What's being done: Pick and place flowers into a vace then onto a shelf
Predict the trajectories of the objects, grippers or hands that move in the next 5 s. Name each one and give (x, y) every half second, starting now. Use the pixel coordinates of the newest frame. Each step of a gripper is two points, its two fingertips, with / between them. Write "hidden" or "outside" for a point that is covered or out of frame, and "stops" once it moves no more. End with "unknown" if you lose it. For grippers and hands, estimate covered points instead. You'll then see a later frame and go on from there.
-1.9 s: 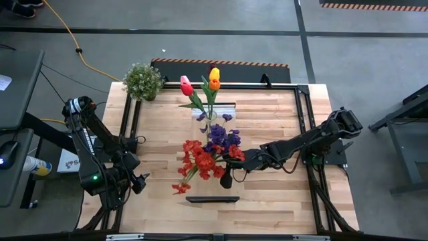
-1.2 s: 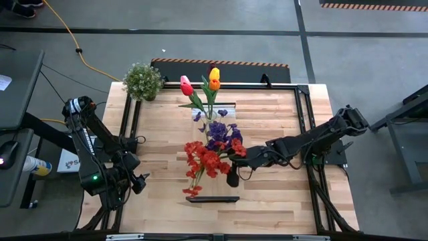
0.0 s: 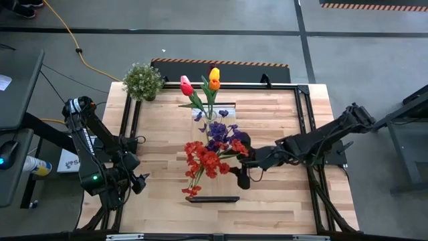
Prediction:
robot's left gripper: (139, 161)/(150, 175) (139, 161)/(150, 175) (142, 159)/(153, 173) (146, 149)/(156, 163) (151, 125)/(165, 138) (151, 112)/(166, 123) (136, 103)/(151, 113) (146, 114)/(158, 124) (152, 118)/(163, 128) (156, 122)/(166, 131) (151, 117)/(159, 128)
robot's right gripper: (221, 169)/(222, 155) (234, 168)/(234, 155) (250, 160)/(251, 148) (263, 146)/(263, 143) (277, 135)/(277, 135) (290, 117)/(290, 117) (301, 106)/(301, 106) (308, 103)/(308, 103) (307, 107)/(307, 107) (305, 112)/(305, 112) (308, 113)/(308, 113)

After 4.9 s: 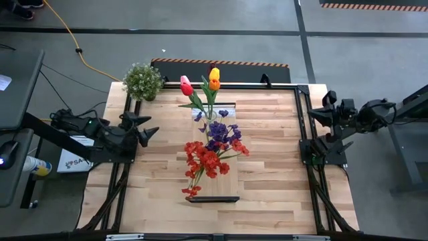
robot's left gripper: (151, 117)/(160, 128) (157, 124)/(163, 135) (163, 128)/(167, 139) (163, 128)/(167, 140) (165, 130)/(169, 141) (164, 125)/(169, 137) (165, 125)/(169, 139) (164, 124)/(169, 139) (164, 122)/(169, 138) (165, 119)/(171, 134) (167, 116)/(172, 130)
robot's right gripper: (308, 112)/(308, 112) (310, 115)/(310, 115) (298, 124)/(298, 124) (285, 134)/(285, 134) (279, 138)/(279, 138) (279, 139)/(279, 139) (280, 141)/(280, 141) (279, 143)/(279, 143) (278, 146)/(278, 146) (278, 136)/(278, 136) (273, 131)/(273, 131)

